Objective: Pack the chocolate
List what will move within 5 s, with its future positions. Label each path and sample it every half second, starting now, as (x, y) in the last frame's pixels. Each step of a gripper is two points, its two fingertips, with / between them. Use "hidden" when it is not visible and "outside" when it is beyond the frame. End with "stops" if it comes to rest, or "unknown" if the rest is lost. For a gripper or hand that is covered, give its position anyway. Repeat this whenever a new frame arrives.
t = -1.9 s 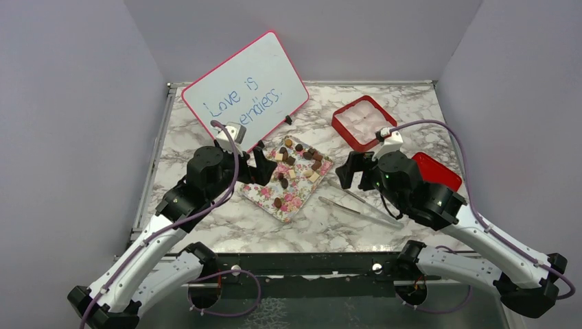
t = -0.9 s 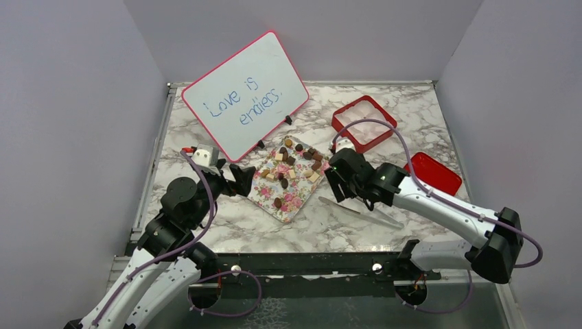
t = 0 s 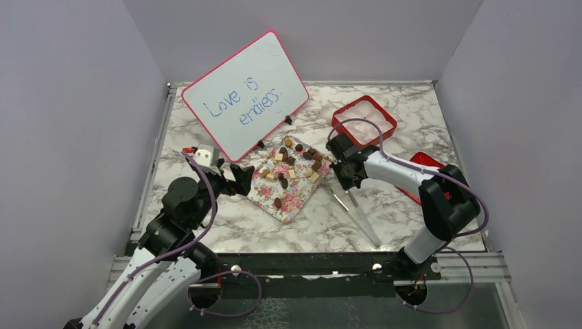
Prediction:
metal tongs: (354, 210) (351, 193) (346, 186) (342, 185) (342, 185) (342, 185) (342, 186) (345, 186) (346, 177) (342, 173) (341, 172)
robot's left gripper: (225, 159)/(253, 166) (223, 159)/(252, 166) (225, 159)/(253, 167) (225, 159)/(253, 167) (225, 159)/(253, 167) (226, 160)/(254, 167) (226, 160)/(254, 167) (226, 160)/(254, 167) (237, 162)/(264, 166) (276, 135)/(300, 138) (290, 145)/(312, 145)
robot's right gripper: (347, 186)/(348, 186) (352, 171)/(352, 171) (350, 165)/(351, 165) (341, 163)/(361, 160) (337, 193)/(358, 190) (333, 189)/(352, 187) (334, 190)/(350, 188) (342, 188)/(353, 187) (346, 177)/(357, 174) (334, 179)/(343, 175) (327, 177)/(335, 172)

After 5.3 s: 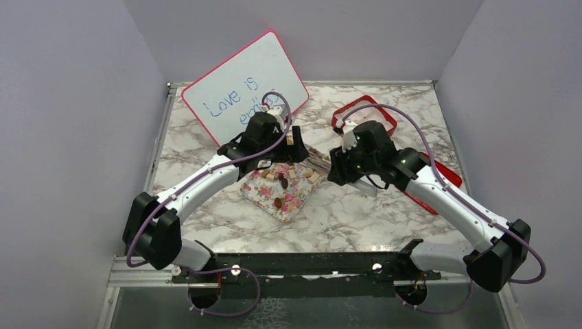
metal tongs: (341, 172) (339, 170) (336, 173) (331, 178) (332, 180) (335, 183) (336, 185) (336, 186) (339, 173) (346, 145) (372, 124)
robot's left gripper: (286, 153)/(308, 154) (275, 149)/(298, 152) (241, 153)/(268, 159) (232, 155)/(261, 161) (232, 155)/(260, 161) (232, 155)/(260, 161) (232, 155)/(260, 161) (231, 155)/(260, 161) (231, 155)/(260, 161) (233, 156)/(261, 162) (237, 157)/(264, 164)
robot's right gripper: (329, 177)/(338, 172) (333, 175)/(342, 171) (330, 178)/(339, 173) (328, 185)/(338, 179) (329, 186)/(339, 179) (330, 188)/(340, 180) (333, 189)/(343, 181) (331, 189)/(339, 182) (332, 186)/(340, 180) (336, 151)/(346, 147) (371, 128)/(381, 128)

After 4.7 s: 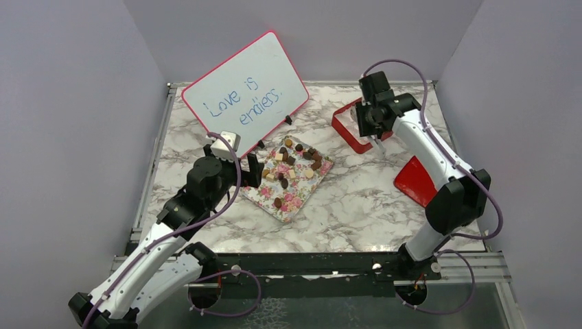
metal tongs: (367, 131) (376, 120) (374, 121) (375, 121) (374, 119) (368, 126) (353, 148) (338, 175) (331, 183) stops
robot's right gripper: (363, 134)/(373, 132) (371, 122)/(380, 122) (368, 120)/(377, 119) (367, 119)/(378, 118) (367, 120)/(378, 120) (367, 124)/(378, 124) (347, 149)/(357, 146) (333, 177)/(342, 173) (326, 188)/(335, 183) stops

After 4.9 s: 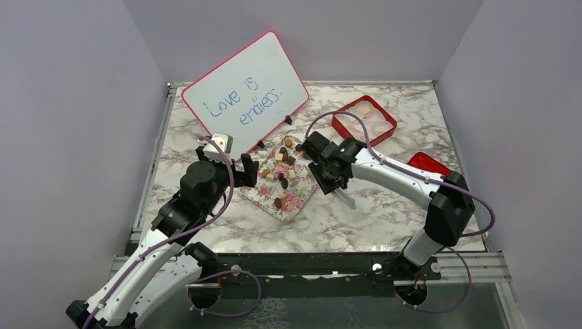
metal tongs: (330, 186) (329, 185) (332, 168) (362, 140) (376, 126) (381, 126) (382, 126) (382, 125) (382, 127) (370, 142) (348, 164)
round cream chocolate piece: (308, 174) hidden hidden hidden hidden hidden hidden hidden hidden (374, 115) hidden
robot's right gripper: (327, 191)/(334, 187) (327, 188)/(333, 184) (326, 166)/(333, 163) (360, 140)/(367, 138) (372, 132)/(378, 131) (377, 131)/(384, 131) (377, 131)/(386, 130) (376, 131)/(386, 131) (379, 127)/(389, 127) (364, 143)/(373, 142) (341, 170)/(350, 166)

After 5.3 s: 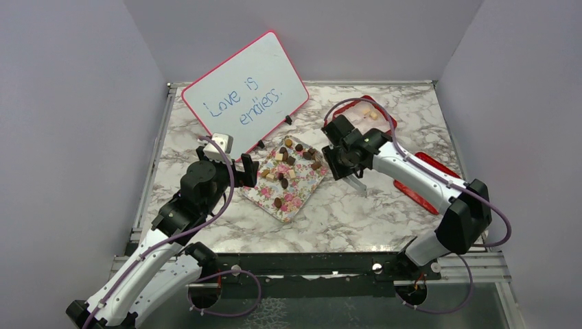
metal tongs: (341, 174) (334, 176) (330, 176) (331, 174) (340, 162) (368, 141) (376, 133) (382, 133) (384, 132) stops
robot's left gripper: (229, 156)/(258, 161) (229, 156)/(257, 161) (228, 156)/(257, 161) (228, 156)/(257, 161) (233, 157)/(261, 163) (242, 161)/(268, 169) stops
robot's right gripper: (336, 176)/(345, 172) (330, 182)/(340, 177) (323, 182)/(333, 176) (324, 179)/(332, 174) (330, 162)/(339, 158) (364, 142)/(374, 140) (374, 136)/(384, 135) (378, 138)/(387, 137) (382, 135)/(392, 134) stops

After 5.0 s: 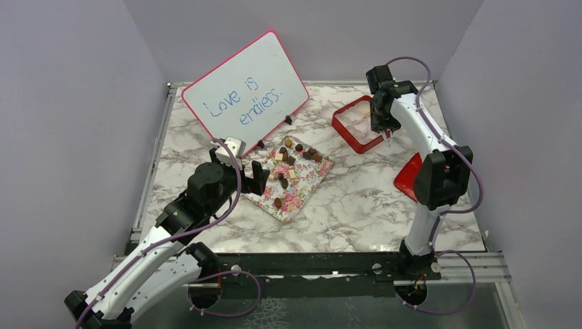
metal tongs: (385, 127) (381, 135) (352, 154) (331, 173) (312, 188) (305, 185) (304, 189) (305, 191) (307, 189) (311, 185) (337, 162)
robot's left gripper: (242, 161)/(269, 170) (237, 159)/(264, 167) (232, 159)/(261, 166) (223, 157)/(252, 162) stops
robot's right gripper: (381, 131)/(392, 130) (374, 136)/(384, 136) (347, 156)/(356, 154) (316, 180)/(326, 177) (307, 191)/(316, 187) (296, 190)/(306, 185) (295, 192)/(304, 187) (301, 192)/(308, 188) (302, 192)/(308, 188) (306, 185)/(313, 181) (328, 160)/(335, 158)

